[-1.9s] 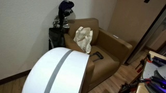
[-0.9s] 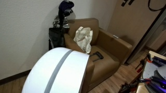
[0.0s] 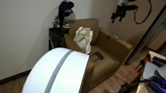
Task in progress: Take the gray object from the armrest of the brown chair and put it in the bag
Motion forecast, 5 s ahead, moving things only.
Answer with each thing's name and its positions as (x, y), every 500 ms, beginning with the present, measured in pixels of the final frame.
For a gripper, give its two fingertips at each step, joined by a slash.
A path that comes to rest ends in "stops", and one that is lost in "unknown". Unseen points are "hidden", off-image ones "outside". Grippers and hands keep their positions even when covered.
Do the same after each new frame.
gripper: (120, 21)/(113, 23) (123, 25)/(116, 26) (123, 29)/(117, 28) (123, 28)/(117, 27) (125, 29)/(120, 30) (124, 33)/(120, 35) (124, 34)/(120, 35) (121, 35)/(117, 37) (119, 36)/(114, 37) (117, 37)/(115, 37) (117, 37)/(115, 37)

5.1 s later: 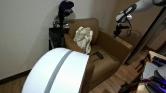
small gray bar: (116, 37) (114, 29) (112, 24) (109, 25) (104, 27) (97, 27) (91, 28) (87, 29) (85, 33) hidden hidden
gripper: (117, 37)/(115, 37) (115, 30)/(113, 30) (114, 23)/(113, 23) (108, 27)/(108, 28) (104, 26)/(104, 27) (93, 24)/(94, 26) (91, 27)/(92, 29) (87, 27)/(89, 29) (84, 31)/(86, 33) (83, 34)/(85, 35) (83, 34)/(86, 36)

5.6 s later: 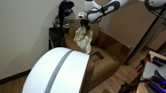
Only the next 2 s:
gripper: (82, 27)/(86, 31) (89, 22)/(91, 27) (101, 27)/(102, 31) (107, 33)/(106, 36) (104, 36)/(101, 39)

